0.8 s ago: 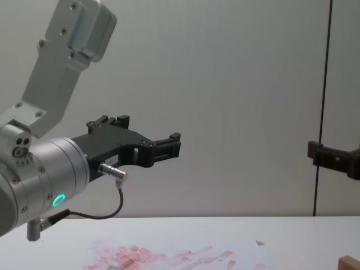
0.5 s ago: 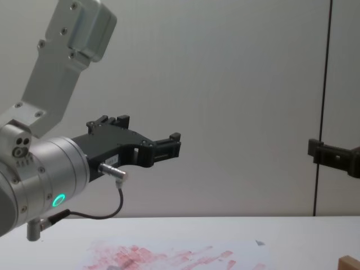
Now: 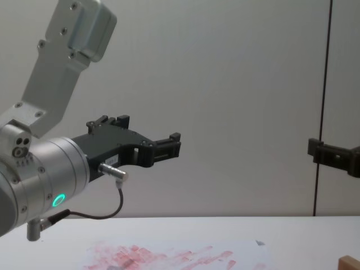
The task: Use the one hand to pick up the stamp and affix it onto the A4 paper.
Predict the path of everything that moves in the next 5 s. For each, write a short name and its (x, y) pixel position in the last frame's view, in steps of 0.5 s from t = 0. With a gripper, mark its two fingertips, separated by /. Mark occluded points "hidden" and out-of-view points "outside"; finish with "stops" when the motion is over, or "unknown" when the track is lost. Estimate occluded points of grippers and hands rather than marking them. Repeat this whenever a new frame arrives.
wooden stamp: (351, 266) (351, 266) (351, 266) (351, 266) (351, 266) (351, 266) (351, 266) (344, 257) (307, 257) (263, 259) (228, 260)
right gripper: (312, 146)/(359, 136) outside outside outside (355, 264)/(359, 255) outside outside (332, 257)/(348, 253) (298, 259)/(314, 254) (254, 262)/(270, 256) (219, 265)/(235, 259)

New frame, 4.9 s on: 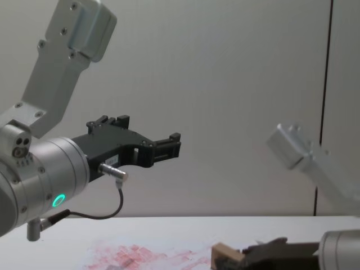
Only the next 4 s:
wooden stamp: (228, 260) hidden hidden (247, 241) (311, 219) (330, 236) (349, 253) (350, 264) (349, 265)
right gripper: (219, 264)/(236, 257) (216, 268)/(232, 265) (218, 263)/(233, 262) (240, 243)/(256, 238) (303, 219)/(319, 215) (323, 238)/(337, 234) (343, 257)/(356, 253) (338, 269)/(359, 264) (321, 269)/(359, 264)

